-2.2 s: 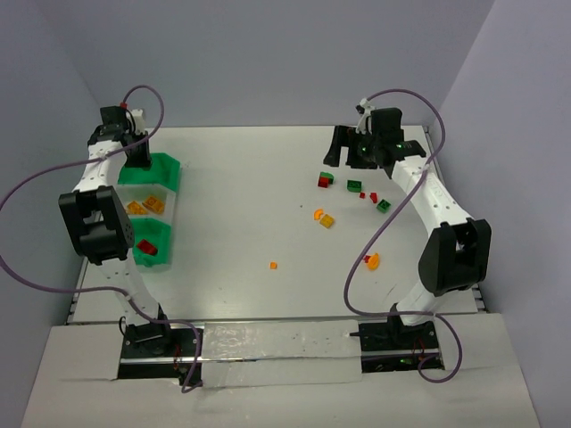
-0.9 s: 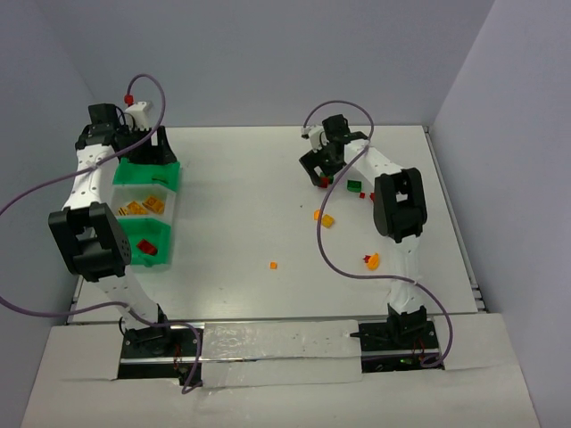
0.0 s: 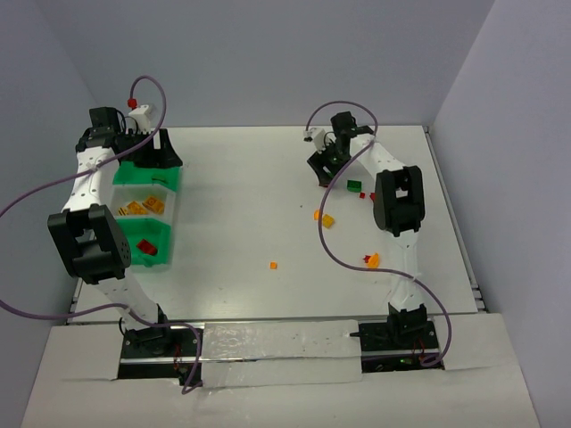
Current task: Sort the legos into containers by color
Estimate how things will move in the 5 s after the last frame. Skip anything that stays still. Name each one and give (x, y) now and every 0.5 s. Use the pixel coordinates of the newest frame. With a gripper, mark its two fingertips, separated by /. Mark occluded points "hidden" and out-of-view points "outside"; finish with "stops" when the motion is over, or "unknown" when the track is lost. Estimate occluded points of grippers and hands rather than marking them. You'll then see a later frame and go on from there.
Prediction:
red square lego brick: (323, 182) (323, 182) (322, 182) (321, 183) (311, 186) (271, 193) (249, 196) (248, 198) (247, 201) (246, 207) (247, 219)
green studded lego brick: (327, 177) hidden hidden hidden hidden hidden (252, 189) hidden hidden (251, 200) (253, 213)
robot's left gripper: (163, 162)/(182, 162) (164, 162)/(182, 163) (164, 161)/(183, 161) (165, 161)/(184, 162) (179, 173)/(196, 170) (219, 187)/(231, 180) (238, 194)/(246, 187) (245, 196)/(251, 191) (248, 198)/(251, 195) (242, 208)/(245, 208) (245, 214)/(246, 219)
robot's right gripper: (321, 185)/(332, 172) (322, 183)/(330, 172) (323, 184)/(331, 174) (325, 185)/(331, 177) (315, 190)/(321, 183) (260, 194)/(265, 184) (255, 200)/(260, 189) (253, 201)/(259, 190) (252, 204)/(260, 188) (263, 202)/(273, 182) (261, 218)/(265, 206)

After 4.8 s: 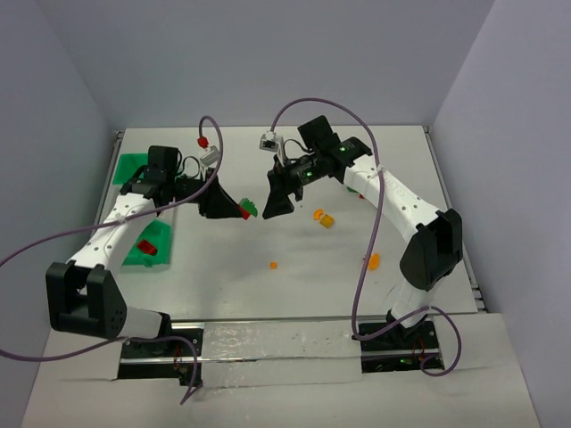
red square lego brick: (244, 213) (251, 224) (251, 224) (237, 228) (186, 230) (134, 235) (120, 249) (120, 249) hidden hidden hidden
green studded lego brick: (249, 207) (256, 218) (256, 218) (259, 209) (265, 192) (269, 190) (269, 199) (254, 217) (246, 236) (244, 242) (244, 243)
robot's left gripper: (241, 209)/(242, 213) (249, 220)/(250, 225) (250, 219)/(251, 224) (243, 233)/(245, 239) (163, 223)/(171, 226) (125, 235)/(135, 236) (123, 216)/(146, 218) (200, 201)/(208, 223) (228, 225)/(225, 249) (239, 229)/(235, 251) (245, 232)/(243, 248)
robot's right gripper: (263, 216)/(268, 201) (257, 221)/(260, 210) (256, 224)/(257, 219) (258, 215)/(259, 210) (267, 200)/(272, 195) (271, 195)/(277, 189) (270, 206)/(275, 200) (254, 226)/(255, 222) (248, 246)/(247, 244) (245, 248)/(244, 246) (243, 250)/(242, 248)

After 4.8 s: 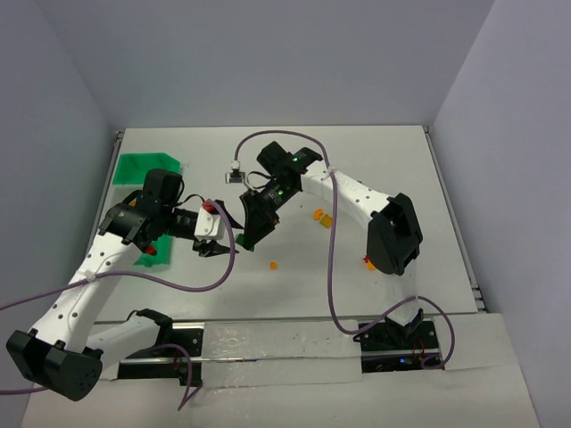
green studded lego brick: (244, 242) (244, 244) (224, 224) (203, 205) (147, 169) (134, 167) (142, 174) (145, 175) (145, 175) (145, 175) hidden
green rectangular lego brick: (354, 186) (354, 186) (354, 186) (354, 186) (354, 186) (354, 186) (354, 186) (354, 186) (354, 186) (352, 186) (313, 175)
robot's left gripper: (243, 230)/(240, 251) (246, 235)/(244, 249) (243, 240)/(242, 248) (204, 209)/(209, 212) (132, 158)/(138, 157) (130, 169)/(136, 169) (125, 168)/(142, 166) (128, 155)/(151, 151) (133, 149)/(156, 145) (138, 149)/(161, 146) (180, 165)/(197, 173)
robot's right gripper: (244, 248)/(243, 246) (244, 250)/(242, 249) (247, 247)/(245, 244) (295, 168)/(311, 163) (321, 174)/(345, 163) (328, 177)/(352, 164) (333, 184)/(357, 174) (337, 182)/(363, 182) (341, 186)/(365, 188) (346, 187)/(360, 189) (317, 176)/(328, 181)

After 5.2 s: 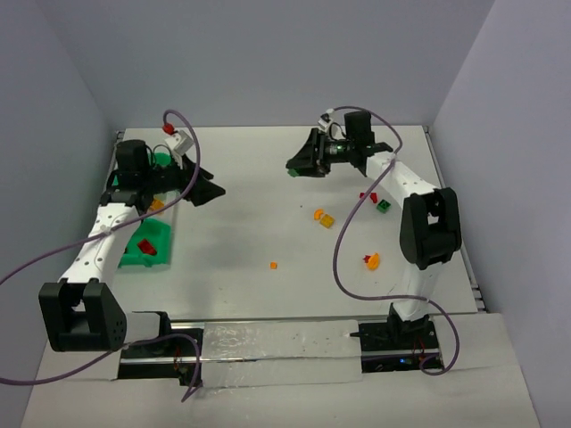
green rectangular lego brick: (294, 170) (274, 174) (257, 178) (254, 178) (252, 177) hidden (150, 160) (155, 167) (161, 174) stops
robot's left gripper: (214, 176)/(225, 189) (246, 176)/(254, 190) (250, 167)/(260, 184) (261, 176)/(267, 187) (235, 170)/(240, 175) (144, 148)/(153, 148) (144, 159)/(153, 158) (140, 161)/(158, 159) (149, 145)/(169, 146) (165, 149)/(183, 151) (170, 153)/(188, 155)
robot's right gripper: (286, 167)/(293, 173) (259, 169)/(260, 178) (254, 175)/(254, 185) (252, 177)/(253, 188) (262, 168)/(263, 188) (309, 152)/(326, 161) (337, 170)/(362, 171) (378, 204)/(406, 198) (386, 214)/(410, 205) (382, 211)/(401, 200) (379, 213)/(389, 206)

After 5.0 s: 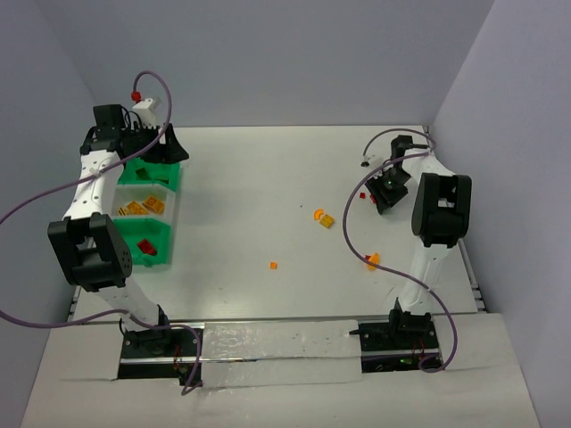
green square lego brick: (384, 206) hidden (290, 184) (283, 188) (280, 192) hidden hidden hidden hidden (147, 173) (152, 173)
robot's left gripper: (170, 153)/(188, 155) (178, 159)/(194, 162) (229, 172)/(241, 186) (256, 181)/(267, 200) (273, 182)/(284, 203) (277, 188)/(283, 200) (268, 189)/(272, 196) (158, 158)/(166, 158) (139, 161)/(148, 160) (139, 168)/(151, 166) (138, 165)/(156, 163)
robot's right gripper: (379, 213)/(389, 206) (371, 205)/(377, 201) (292, 187)/(294, 188) (283, 190)/(284, 196) (276, 194)/(278, 200) (273, 196)/(275, 202) (274, 188)/(278, 205) (297, 166)/(313, 170) (329, 187)/(355, 179) (346, 220)/(370, 208) (362, 249)/(382, 236)

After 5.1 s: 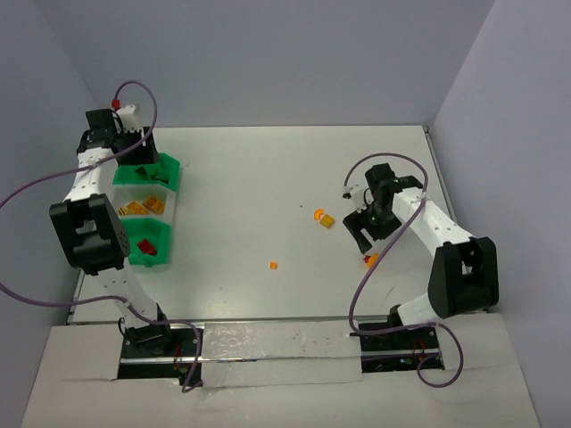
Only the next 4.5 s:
rounded orange lego with small red piece: (372, 261) (372, 261) (372, 261) (372, 261) (372, 261) (372, 261) (359, 242) (341, 216) (311, 200) (282, 201)
robot's left gripper: (140, 159)/(159, 158) (151, 150)/(170, 151) (156, 155)/(175, 156) (156, 155)/(175, 156) (156, 156)/(176, 157) (155, 155)/(175, 156) (155, 155)/(175, 156) (154, 152)/(175, 154) (210, 178)/(225, 187) (256, 197)/(263, 209)
robot's right gripper: (363, 252)/(382, 239) (365, 256)/(378, 244) (364, 258)/(373, 248) (362, 257)/(370, 248) (362, 260)/(370, 251) (365, 261)/(371, 253) (367, 263)/(371, 257) (350, 237)/(353, 234) (303, 194)/(307, 193) (276, 195)/(279, 197)

